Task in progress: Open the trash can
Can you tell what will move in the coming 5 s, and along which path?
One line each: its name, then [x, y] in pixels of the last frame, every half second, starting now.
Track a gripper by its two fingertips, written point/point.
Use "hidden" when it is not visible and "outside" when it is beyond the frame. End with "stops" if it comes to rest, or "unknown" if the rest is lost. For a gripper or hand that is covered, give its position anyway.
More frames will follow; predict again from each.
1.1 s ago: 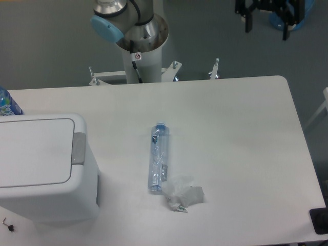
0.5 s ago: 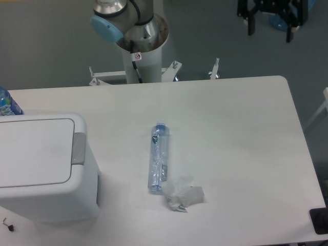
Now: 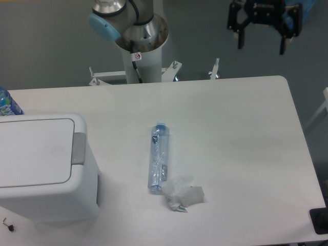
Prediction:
gripper: [284, 50]/[246, 46] [251, 72]/[210, 69] [204, 111]/[161, 109] [163, 136]/[121, 132] [136, 143]/[95, 138] [129, 149]/[88, 143] [127, 152]/[87, 146] [122, 154]/[82, 147] stops

